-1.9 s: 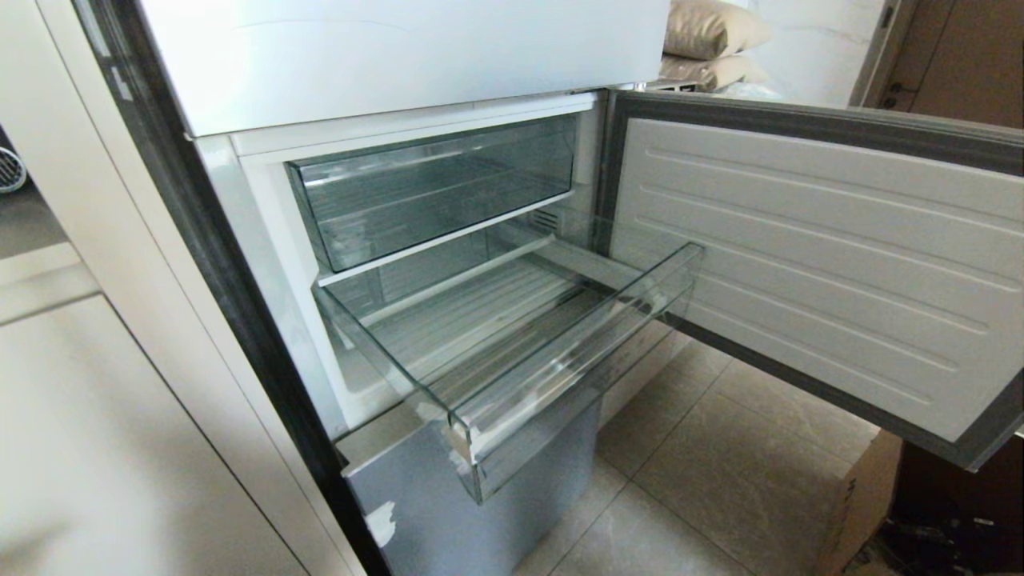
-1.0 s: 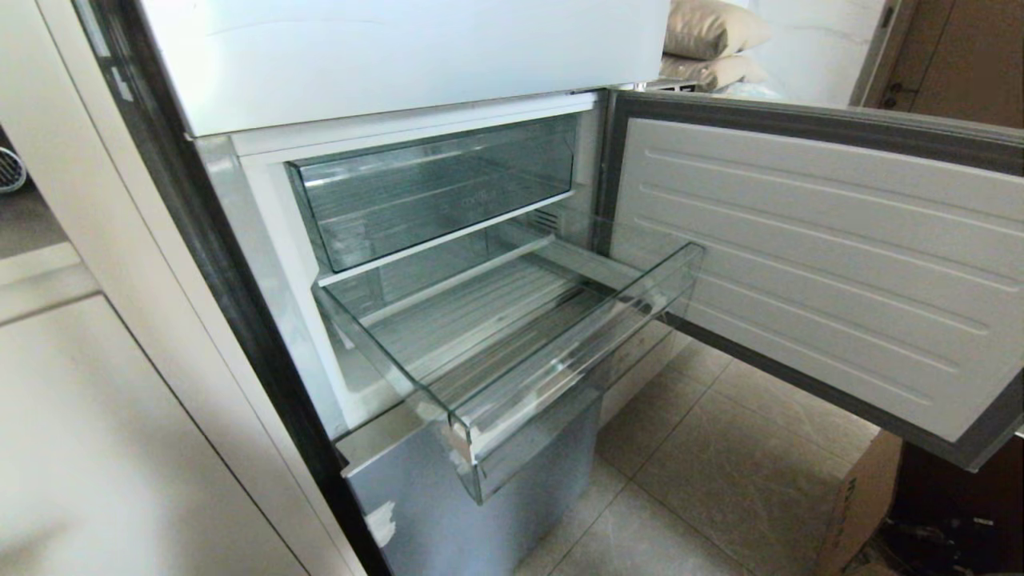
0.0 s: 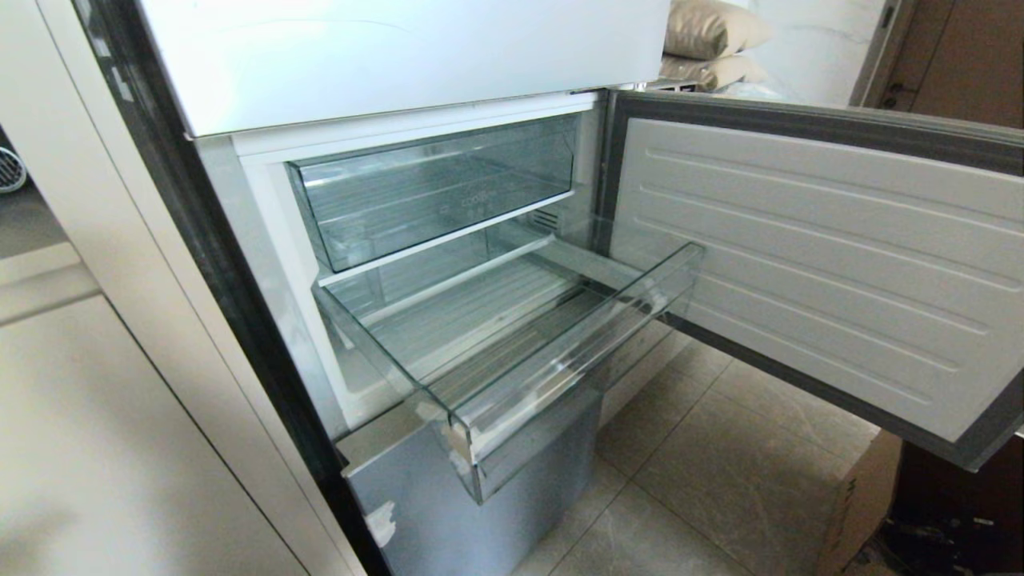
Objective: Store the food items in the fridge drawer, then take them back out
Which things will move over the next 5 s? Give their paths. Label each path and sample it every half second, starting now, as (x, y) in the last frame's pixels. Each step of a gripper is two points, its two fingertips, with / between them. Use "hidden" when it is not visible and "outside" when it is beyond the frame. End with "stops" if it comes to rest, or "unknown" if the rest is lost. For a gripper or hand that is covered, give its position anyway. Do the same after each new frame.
small orange pumpkin: hidden hidden hidden hidden hidden hidden hidden hidden (872, 317) (780, 327) (753, 340)
robot's right gripper: outside outside outside outside outside outside outside outside (857, 304)/(916, 307) (747, 316)/(795, 317) (722, 333)/(768, 334)

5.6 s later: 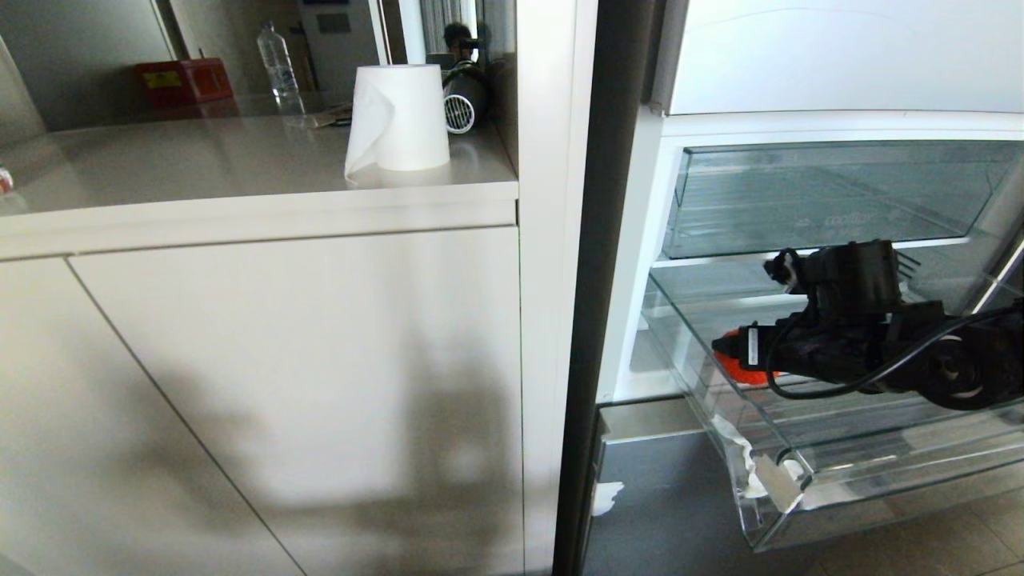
small orange pumpkin: (746, 355) (746, 355) (746, 355) (746, 355) (746, 355) (746, 355) (746, 355) (746, 355) (692, 345) (579, 335) (470, 338)
robot's right gripper: (711, 340)/(771, 341) (732, 322)/(804, 324) (907, 314)/(927, 315) outside outside outside outside outside stops

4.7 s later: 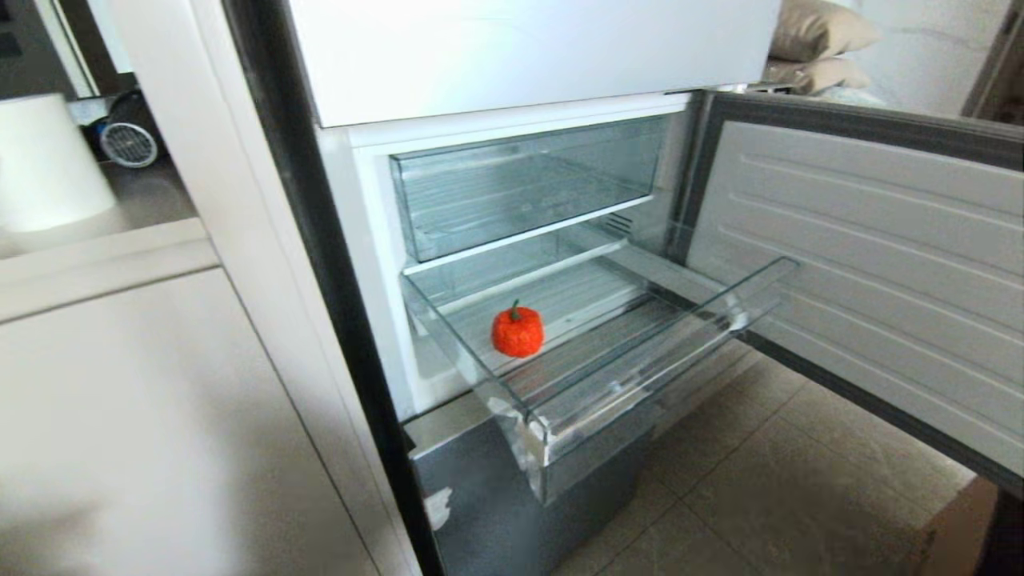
small orange pumpkin: (517, 331) (435, 343) (362, 355) stops

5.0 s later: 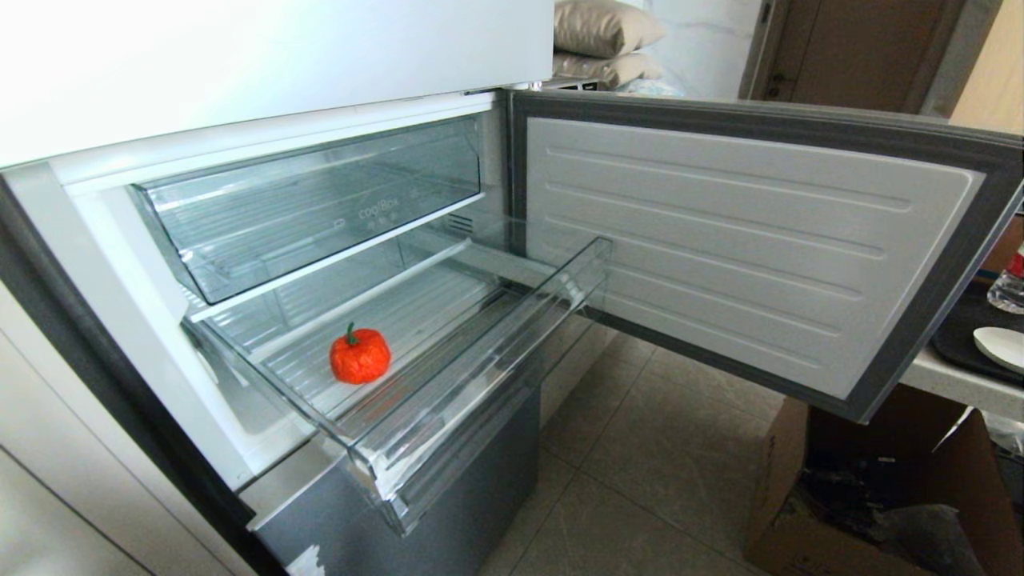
red apple: hidden hidden hidden hidden hidden hidden hidden hidden (955, 438) (882, 439) (877, 426)
robot's right gripper: outside outside outside outside outside outside outside outside (891, 448)/(945, 431) (835, 435)/(883, 417) (832, 418)/(880, 402)

